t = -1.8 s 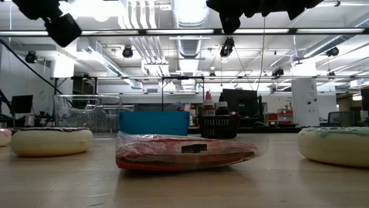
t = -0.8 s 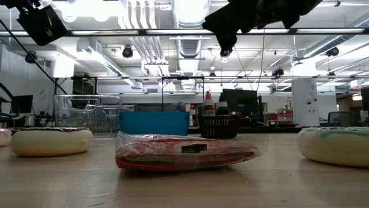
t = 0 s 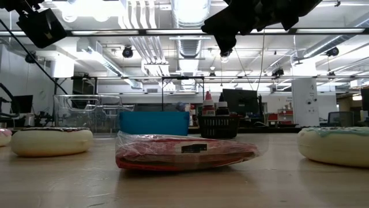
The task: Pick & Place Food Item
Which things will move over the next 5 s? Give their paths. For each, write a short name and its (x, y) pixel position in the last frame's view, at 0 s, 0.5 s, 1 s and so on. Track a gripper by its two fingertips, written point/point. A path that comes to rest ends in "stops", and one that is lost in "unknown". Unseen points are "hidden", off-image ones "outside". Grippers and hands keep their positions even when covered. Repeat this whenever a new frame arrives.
robot's left gripper: (48, 31)/(22, 0) (47, 51)/(26, 31) outside outside outside outside outside outside outside outside outside

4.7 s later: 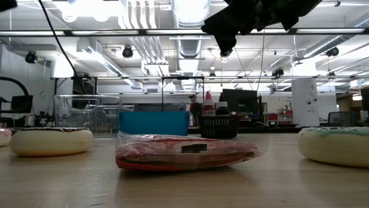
black squeeze bottle with white collar: hidden hidden (107, 50) (136, 70) (164, 91) (182, 107) (182, 114) (181, 115) stops
robot's left gripper: outside outside (104, 22)/(101, 19) (152, 48)/(150, 46) (176, 70)/(175, 69) (179, 85)/(178, 84) (180, 91)/(179, 90) (181, 92)/(179, 90) (174, 91)/(171, 87) (160, 49)/(155, 43) (110, 32)/(102, 25)

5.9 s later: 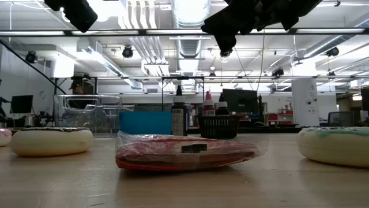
robot's right gripper: (204, 24)/(202, 28) (204, 23)/(202, 27) (193, 34)/(192, 37) (188, 66)/(189, 69) (192, 60)/(195, 68) (205, 76)/(209, 85) (198, 55)/(200, 63) (182, 62)/(182, 67) (178, 76)/(179, 80) (177, 82)/(177, 85) (178, 89)/(178, 91)

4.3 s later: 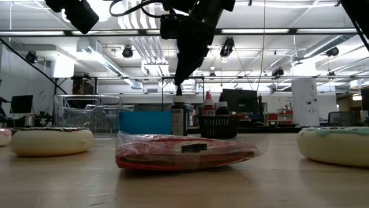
black squeeze bottle with white collar: (179, 116) (179, 116) (179, 116) (180, 116) (181, 116) (183, 112) (196, 90) (214, 78) (221, 77) (227, 84) (231, 92)
robot's right gripper: (177, 80)/(177, 84) (178, 89)/(178, 91) (176, 88)/(176, 90) (177, 90)/(177, 90) (177, 90)/(177, 90) (178, 86)/(178, 87) (195, 65)/(195, 65) (208, 52)/(208, 52) (214, 53)/(214, 53) (221, 56)/(221, 56) (228, 70)/(228, 70)

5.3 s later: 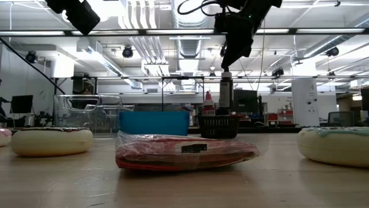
black squeeze bottle with white collar: (226, 90) (225, 99) (225, 107) (225, 114) stops
robot's right gripper: (222, 68)/(222, 68) (220, 73)/(220, 73) (220, 85)/(220, 85) (221, 92)/(221, 92) (221, 96)/(222, 97) (218, 94)/(220, 96) (218, 87)/(219, 89) (210, 45)/(212, 48) (220, 16)/(220, 21) (224, 22)/(224, 27) (230, 11)/(231, 16)

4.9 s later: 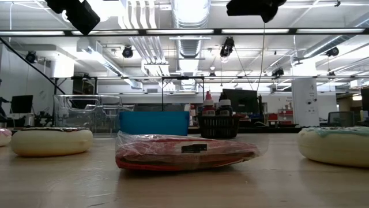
toy donut with blue icing: (342, 147) (342, 147) (342, 147) (342, 147) (342, 147) (342, 147) (342, 147) (342, 147) (341, 142) (336, 132) (338, 139)
robot's right gripper: (226, 8)/(227, 13) outside outside/(255, 2) (255, 28)/(252, 33) (260, 52)/(258, 59) (272, 88)/(268, 94) (232, 90)/(237, 109) (234, 88)/(247, 112) (224, 119)/(241, 146) (220, 122)/(237, 148) (216, 115)/(232, 142)

